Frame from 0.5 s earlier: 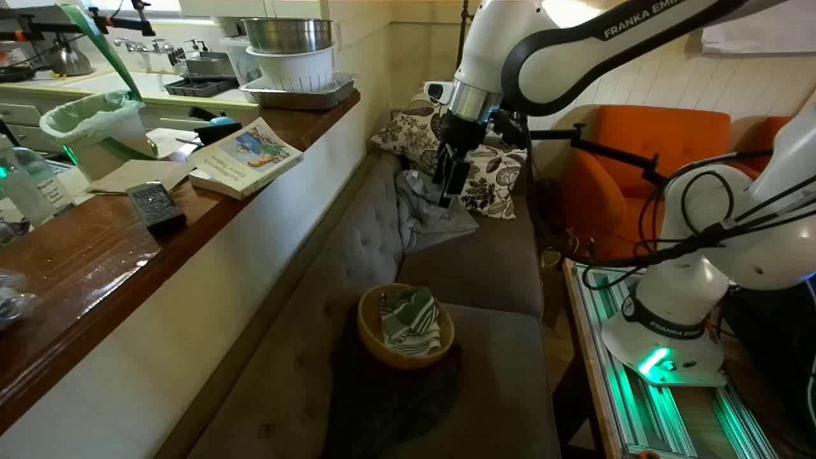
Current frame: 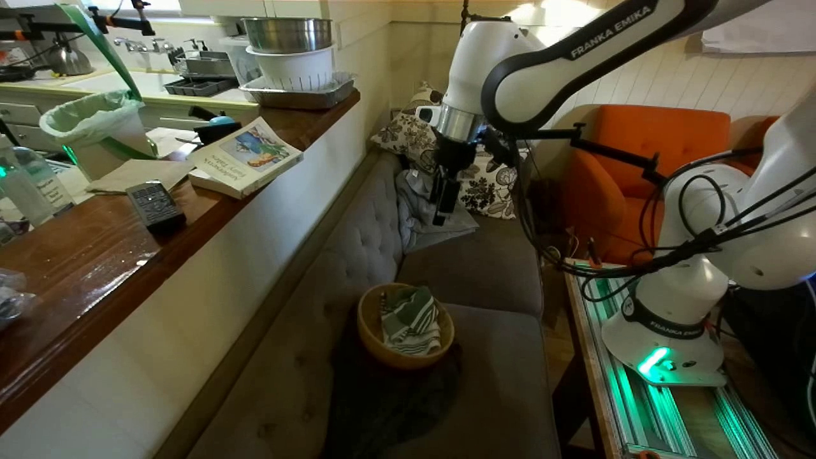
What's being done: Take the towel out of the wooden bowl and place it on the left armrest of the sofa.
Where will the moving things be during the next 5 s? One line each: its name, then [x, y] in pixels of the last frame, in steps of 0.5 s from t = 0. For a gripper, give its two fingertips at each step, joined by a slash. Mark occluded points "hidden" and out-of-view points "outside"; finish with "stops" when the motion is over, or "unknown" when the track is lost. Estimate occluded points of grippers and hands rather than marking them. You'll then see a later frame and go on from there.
green and white striped towel: [409, 321] [409, 321] [409, 321] [409, 321] [409, 321] [409, 321] [409, 321] [411, 321] [412, 324] [415, 332] [417, 341]
gripper: [434, 202]/[437, 223] [420, 239]/[417, 260] [427, 258]/[423, 278] [426, 260]/[423, 281] [428, 279]/[431, 301] [416, 286]/[420, 309] [409, 292]/[412, 313] [412, 296]/[413, 306] [415, 300]/[415, 302] [419, 295]/[419, 296] [430, 322]/[431, 324]

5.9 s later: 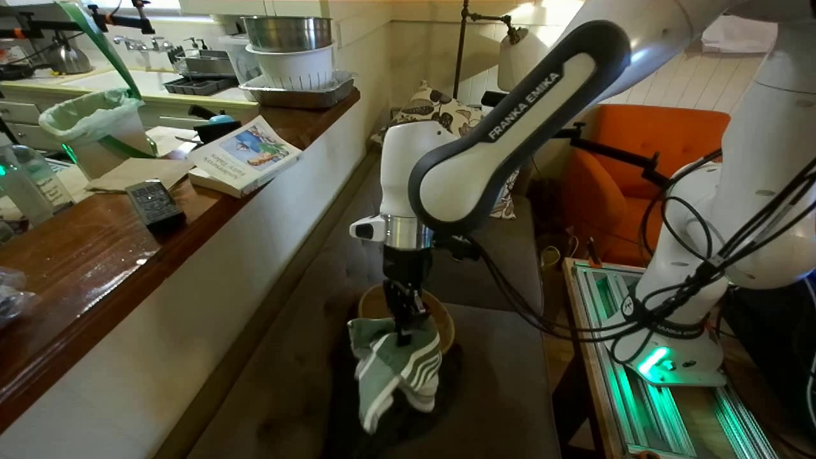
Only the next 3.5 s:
green and white striped towel: [396, 367] [386, 411] [376, 449] hidden hidden hidden hidden hidden
gripper: [402, 341]/[404, 343] outside outside outside outside outside outside outside

